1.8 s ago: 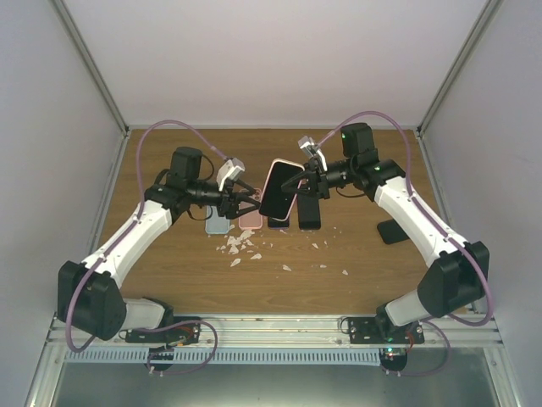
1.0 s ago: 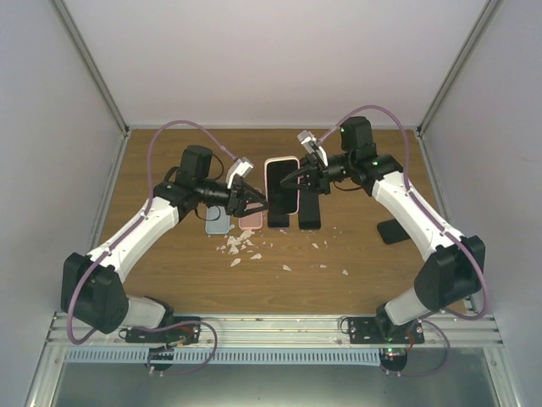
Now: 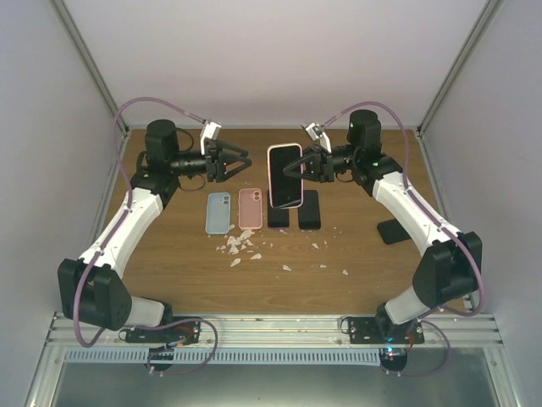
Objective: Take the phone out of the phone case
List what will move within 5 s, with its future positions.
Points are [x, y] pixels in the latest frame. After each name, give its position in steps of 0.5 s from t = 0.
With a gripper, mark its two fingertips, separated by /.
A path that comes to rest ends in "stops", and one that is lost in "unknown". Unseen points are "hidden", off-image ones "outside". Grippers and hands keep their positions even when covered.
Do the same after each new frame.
pink phone with black screen: [285, 176] [283, 180] [282, 181] [281, 186] [283, 190] [285, 200] [285, 194] [283, 174] [286, 166] stops
pale pink phone case: [285, 176] [283, 180] [282, 181] [281, 186] [283, 190] [285, 200] [285, 194] [283, 174] [286, 166] stops
robot's left gripper: [247, 154]/[251, 162] [267, 161]/[267, 169] [276, 165]/[276, 166] [274, 171]/[274, 172] [280, 175]/[280, 176] [283, 189]/[283, 191] [277, 169]/[278, 178] [247, 152]/[248, 162] [245, 172]/[245, 179] [251, 174]/[251, 181] [255, 175]/[256, 181]
robot's right gripper: [284, 171]/[283, 170] [281, 175]/[280, 174] [280, 176]/[280, 174] [288, 176]/[286, 171] [288, 191]/[286, 185] [289, 195]/[289, 192] [289, 187]/[289, 186] [293, 163]/[293, 162] [297, 155]/[296, 154] stops

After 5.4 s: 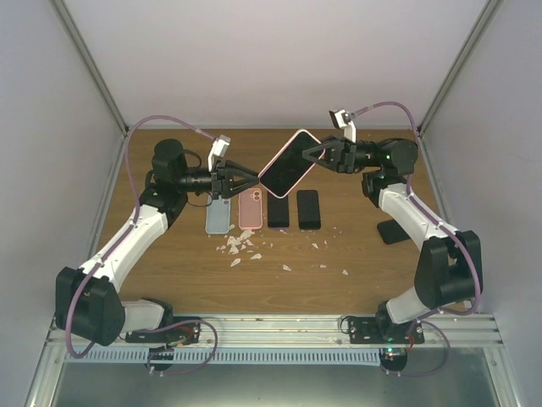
pink phone with black screen: [291, 164] [292, 164] [289, 162] [281, 165] [274, 169] [271, 170] [259, 166] [251, 171] [248, 173] [246, 173] [242, 173]
pale pink phone case: [291, 164] [292, 164] [289, 162] [281, 165] [274, 169] [271, 170] [259, 166] [251, 171] [248, 173] [246, 173] [242, 173]
robot's left gripper: [257, 175]/[257, 179] [258, 174]/[259, 178] [258, 173]/[257, 176] [263, 176]/[262, 180] [267, 178]/[265, 181] [263, 180]/[263, 180] [254, 176]/[254, 175] [245, 181]/[246, 180] [245, 184]/[245, 182] [244, 183]/[245, 182] [241, 182]/[242, 180]
robot's right gripper: [302, 154]/[301, 153] [303, 154]/[302, 153] [298, 153]/[297, 152] [290, 158]/[289, 157] [286, 160]/[284, 159] [280, 159]/[278, 159] [282, 147]/[283, 145] [264, 160]/[276, 144] [247, 179]/[255, 163] [239, 188]/[246, 172] [239, 185]/[243, 174]

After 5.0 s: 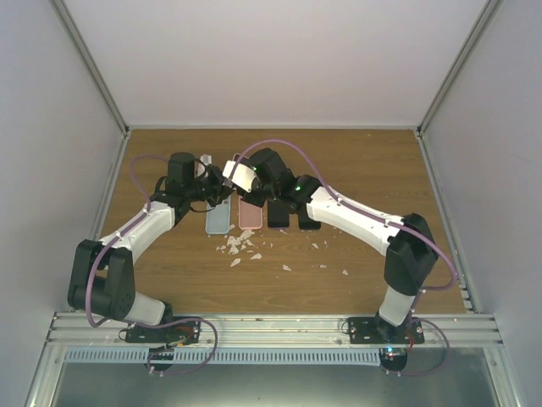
pink phone with black screen: [242, 173] [239, 169] [236, 166] [238, 165] [236, 162] [237, 162] [240, 163] [251, 165] [257, 155] [263, 145] [265, 152]
pale pink phone case: [242, 173] [239, 169] [236, 166] [238, 165] [236, 162] [237, 162] [240, 164] [247, 168] [235, 171] [223, 174] [190, 194]
robot's left gripper: [241, 182]/[241, 180] [239, 178]/[240, 176] [237, 174]/[238, 172] [239, 174]/[240, 172] [238, 171]/[239, 170] [242, 172]/[242, 170] [244, 173]/[245, 171] [253, 179]/[254, 177] [249, 178]/[250, 176] [221, 187]/[222, 186] [187, 208]/[188, 207]
robot's right gripper: [239, 184]/[243, 174] [239, 181]/[242, 170] [239, 175]/[240, 172] [240, 175]/[242, 169] [241, 171]/[242, 168] [244, 170]/[246, 167] [247, 169]/[249, 165] [258, 157]/[260, 155] [259, 154]/[260, 153] [267, 147]/[268, 145] [271, 152]/[272, 151]

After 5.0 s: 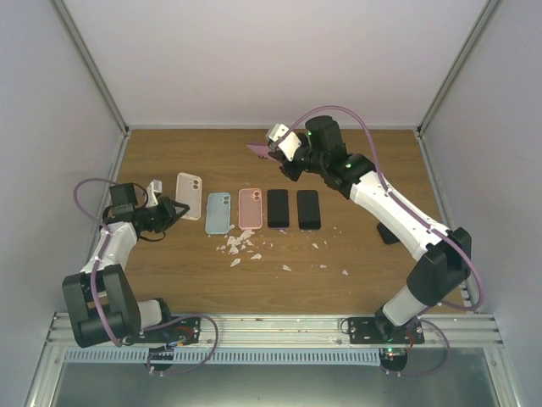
pink phone with black screen: [265, 153] [266, 154] [266, 154] [266, 154] [266, 154] [267, 158] [265, 165] [252, 181] [249, 185] [247, 185] [242, 183]
pale pink phone case: [188, 196] [191, 208] [188, 213] stops
robot's left gripper: [187, 209]/[188, 208] [187, 219]/[188, 218] [182, 226]/[187, 221] [176, 229]/[191, 215] [172, 229]/[191, 212] [171, 217]/[189, 200] [195, 177]/[206, 162] [215, 176]/[221, 160] [229, 183]/[232, 169] [236, 183]/[238, 174] [239, 179]/[240, 177]
robot's right gripper: [271, 152]/[272, 151] [272, 155]/[273, 153] [272, 155]/[273, 153] [272, 155]/[273, 153] [272, 155]/[273, 153] [275, 155]/[276, 153] [269, 159]/[270, 157] [255, 181]/[256, 179] [248, 185]/[248, 184] stops

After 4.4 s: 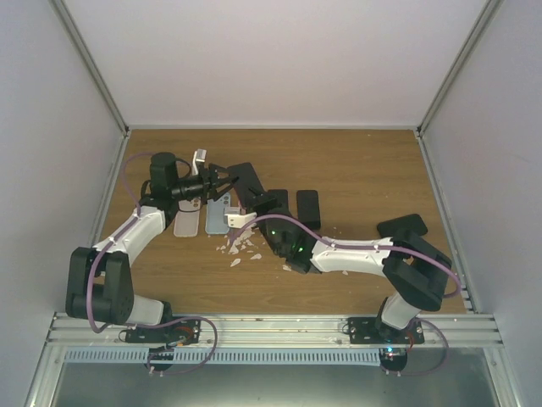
pink phone with black screen: [247, 185] [243, 183] [239, 179] [234, 171] [230, 162] [239, 161] [250, 163] [253, 165] [257, 167] [292, 173] [339, 192]
robot's left gripper: [236, 182]/[238, 174] [240, 180]/[240, 178] [227, 163]/[227, 162] [216, 145]/[216, 144] [215, 144]/[216, 144] [239, 151]/[239, 151] [243, 151]/[244, 152] [247, 152]/[248, 152] [252, 154]/[252, 156] [249, 150]/[255, 156] [248, 150]/[255, 156]
robot's right gripper: [247, 186]/[247, 184] [246, 189]/[246, 187] [252, 204]/[250, 189] [257, 203]/[259, 180] [260, 176]/[277, 145] [264, 169]/[275, 148] [266, 166]/[268, 158] [263, 163]/[264, 159] [266, 164]/[266, 163] [306, 168]/[307, 167] [348, 191]/[349, 191]

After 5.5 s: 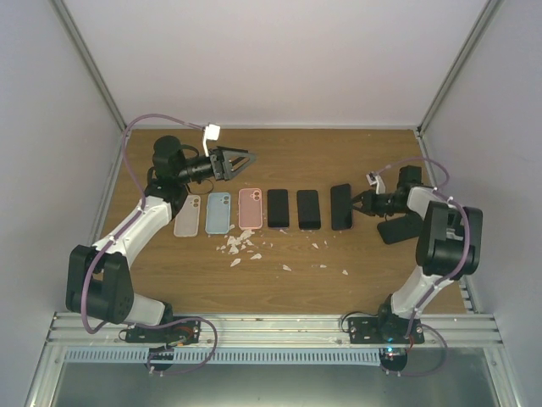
black phone: [402, 228] [402, 228] [402, 228] [402, 228] [402, 228] [402, 228] [402, 228] [397, 219] [387, 201] [387, 194] [387, 193]
robot's left gripper: [247, 153]/[254, 157] [246, 154]/[253, 158] [244, 154]/[252, 157] [243, 154]/[251, 156] [243, 154]/[250, 156] [242, 154]/[250, 155] [238, 151]/[246, 152] stops
robot's right gripper: [347, 204]/[348, 204] [347, 203]/[348, 204] [348, 204]/[350, 206] [347, 198]/[358, 206] [363, 192]/[382, 197] [396, 209]/[414, 224] [392, 222]/[410, 241] [383, 215]/[397, 235] [368, 195]/[381, 214] [376, 173]/[391, 174] [382, 170]/[399, 167]

